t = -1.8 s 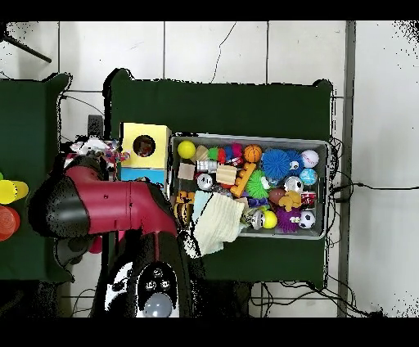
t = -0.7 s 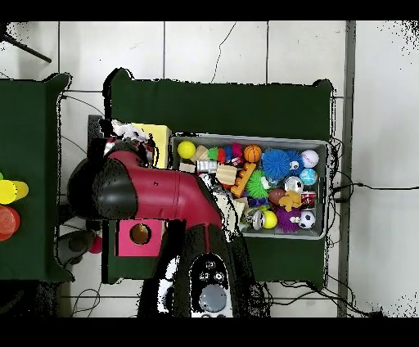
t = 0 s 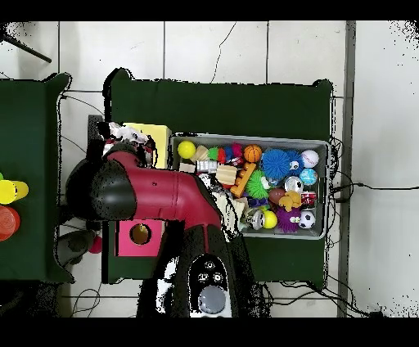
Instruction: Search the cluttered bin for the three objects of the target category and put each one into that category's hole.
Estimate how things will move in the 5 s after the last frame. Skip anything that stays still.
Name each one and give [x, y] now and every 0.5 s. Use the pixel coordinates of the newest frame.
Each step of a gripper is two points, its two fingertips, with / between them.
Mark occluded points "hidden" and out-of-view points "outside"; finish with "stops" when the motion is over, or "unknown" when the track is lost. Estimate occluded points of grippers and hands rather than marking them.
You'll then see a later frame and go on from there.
multicolored patterned cloth: [124, 137] [128, 137] [126, 144] [131, 146] [132, 145] [131, 145] [124, 147] [120, 148] [123, 147] [125, 145] [122, 137]
gripper: [133, 140]/[133, 140] [134, 140]/[134, 140] [131, 147]/[131, 147] [134, 145]/[134, 145] [138, 145]/[138, 145] [135, 145]/[135, 145] [130, 147]/[130, 147] [126, 148]/[126, 148] [127, 148]/[127, 148] [129, 145]/[129, 145] [127, 137]/[127, 137]

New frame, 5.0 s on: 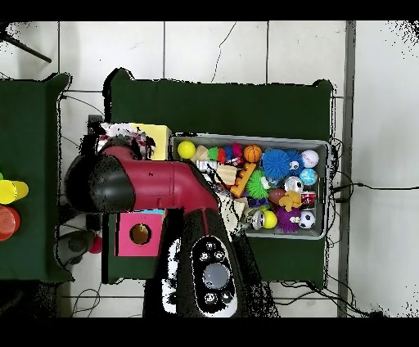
multicolored patterned cloth: [122, 137] [119, 131] [118, 124] [117, 121] [127, 123] [129, 125] [122, 131] [126, 141] [131, 144] [136, 144] [139, 145]
gripper: [125, 135]/[125, 135] [123, 129]/[123, 129] [118, 120]/[118, 120] [120, 119]/[120, 119] [131, 120]/[131, 120] [131, 123]/[131, 123] [123, 130]/[123, 130] [126, 143]/[126, 143] [131, 149]/[131, 149] [142, 147]/[142, 147] [151, 148]/[151, 148]

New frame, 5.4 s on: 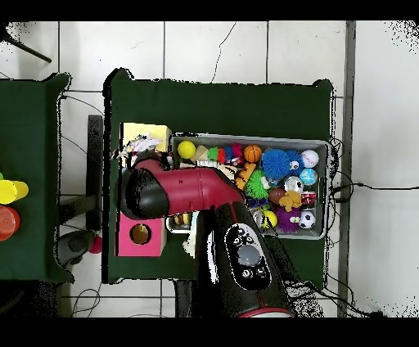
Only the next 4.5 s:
multicolored patterned cloth: [139, 145] [139, 145] [135, 145] [133, 140] [132, 133] [116, 126] [102, 114] hidden hidden hidden
gripper: [152, 149]/[152, 149] [143, 150]/[143, 150] [139, 146]/[139, 146] [144, 139]/[144, 139] [148, 133]/[149, 133] [141, 131]/[156, 129] [143, 134]/[158, 131] [145, 137]/[160, 134] stops

